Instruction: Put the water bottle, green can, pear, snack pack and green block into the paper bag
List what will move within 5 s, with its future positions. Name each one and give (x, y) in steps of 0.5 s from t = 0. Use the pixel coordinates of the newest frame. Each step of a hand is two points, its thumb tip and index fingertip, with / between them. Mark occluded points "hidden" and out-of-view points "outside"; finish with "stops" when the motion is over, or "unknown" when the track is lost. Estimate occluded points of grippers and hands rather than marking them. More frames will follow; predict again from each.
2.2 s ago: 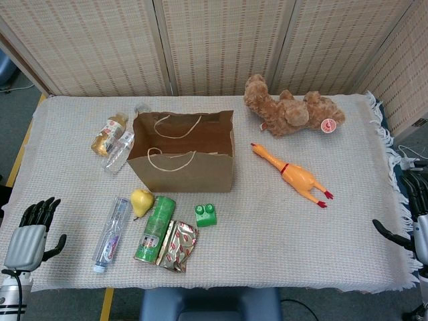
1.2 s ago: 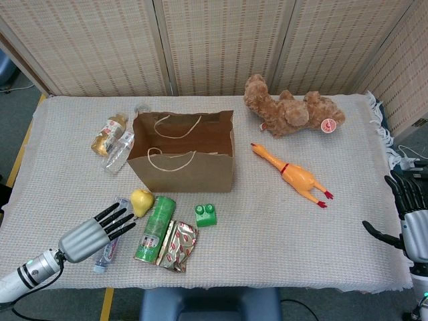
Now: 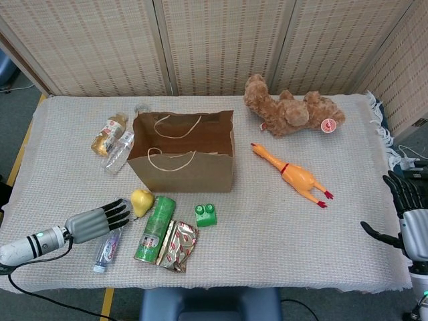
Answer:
clear water bottle: (112, 235) (102, 241) (82, 238) (54, 177) (64, 132) (111, 120) (154, 129) (174, 141) (194, 151) (203, 157) (198, 161)
left robot hand: (114, 231)/(128, 221) (98, 237)/(116, 230) (79, 235)/(94, 226) (53, 184)/(57, 163) (74, 146)/(61, 124) (126, 134)/(108, 115) (163, 143)/(143, 120) (173, 155)/(163, 124) (164, 156)/(162, 119) (110, 146)/(110, 115) (80, 178)/(84, 146)
right robot hand: (361, 222)/(383, 176) (361, 222)/(383, 176) (361, 223)/(383, 176) (359, 224)/(380, 177) (359, 224)/(379, 177) (359, 224)/(380, 177) (359, 224)/(380, 177) (359, 224)/(380, 177) (359, 225)/(379, 177) (358, 225)/(378, 178) (356, 225)/(375, 178)

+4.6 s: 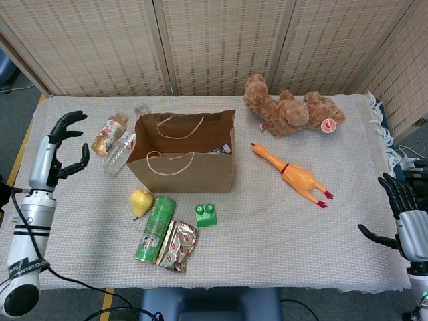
green can with red lid: (155, 229) (155, 229) (155, 229) (155, 229) (155, 229) (151, 233) (137, 233) (112, 224) (90, 190) (99, 146) (139, 133)
yellow pear: (141, 202) (141, 202) (141, 202) (141, 202) (141, 202) (139, 202) (128, 201) (114, 205) (108, 210) stops
left robot hand: (86, 144)/(86, 116) (81, 190)/(87, 158) (122, 235)/(142, 222) (147, 244)/(169, 238) (148, 245)/(169, 238) (143, 247)/(165, 244) (130, 247)/(150, 245) (108, 239)/(127, 234) (89, 208)/(108, 196) (99, 172)/(109, 136) (141, 156)/(145, 115)

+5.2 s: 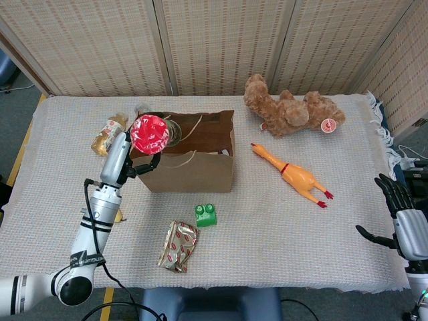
green can with red lid: (155, 133) (173, 156) (175, 167) (201, 151) (212, 147) stops
yellow pear: (108, 210) (108, 210) (108, 210) (108, 210) (108, 210) (108, 210) (108, 210) (108, 210) (106, 213) (60, 167) (69, 133)
left robot hand: (158, 153)/(163, 115) (172, 175)/(175, 138) (176, 178)/(178, 137) (159, 165)/(159, 123) (97, 175)/(100, 146) (84, 211)/(90, 177) (94, 229)/(106, 197) (106, 225)/(119, 195) (100, 225)/(113, 200) (65, 179)/(59, 151) (79, 144)/(65, 114)

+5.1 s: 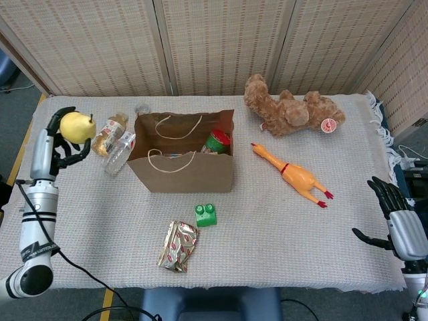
green can with red lid: (213, 146) (213, 146) (210, 160) (184, 163) stops
yellow pear: (78, 128) (168, 136) (186, 142) (184, 153) stops
left robot hand: (89, 139)/(75, 108) (171, 150)/(169, 118) (186, 158)/(187, 120) (168, 151)/(169, 111) (110, 151)/(111, 115) (94, 203)/(100, 170) (113, 247)/(135, 234) (144, 274)/(166, 271) (167, 273)/(186, 273) (174, 270)/(193, 269) (182, 269)/(203, 267)
right robot hand: (352, 229)/(368, 181) (356, 230)/(372, 181) (359, 230)/(377, 181) (358, 229)/(375, 181) (358, 230)/(375, 181) (356, 230)/(372, 181) stops

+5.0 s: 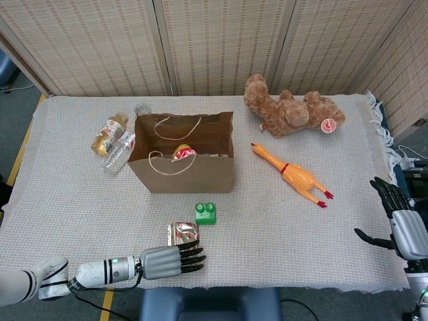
gold foil snack pack: (183, 246) (184, 245) (174, 243) (133, 225) (85, 180) (106, 142) (163, 129) (190, 137) (199, 147) (200, 154) (200, 154)
left robot hand: (182, 269)/(203, 267) (185, 263)/(205, 260) (176, 258)/(193, 254) (138, 237)/(153, 228) (91, 185)/(94, 165) (111, 144)/(97, 118) (167, 133)/(155, 105) (193, 148)/(186, 118) (190, 145)/(188, 109) (130, 151)/(135, 123) (96, 191)/(107, 175)

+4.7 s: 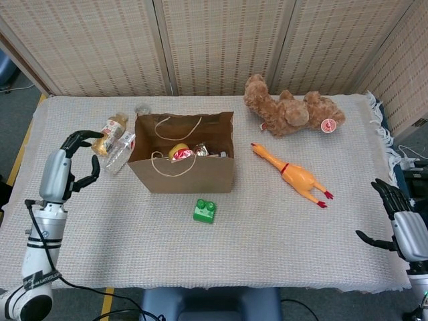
green toy block: (205, 211) (205, 211) (205, 211) (205, 211) hidden (205, 212) (196, 215) (158, 196) (88, 169) (88, 132) (152, 140)
left robot hand: (94, 156)/(103, 135) (97, 215)/(110, 202) (145, 232)/(167, 217) (190, 242)/(218, 225) (203, 230)/(230, 211) (203, 224)/(227, 206) (194, 225)/(211, 210) (156, 208)/(170, 190) (89, 180)/(92, 147) (100, 142)/(81, 104) (161, 151)/(149, 112)

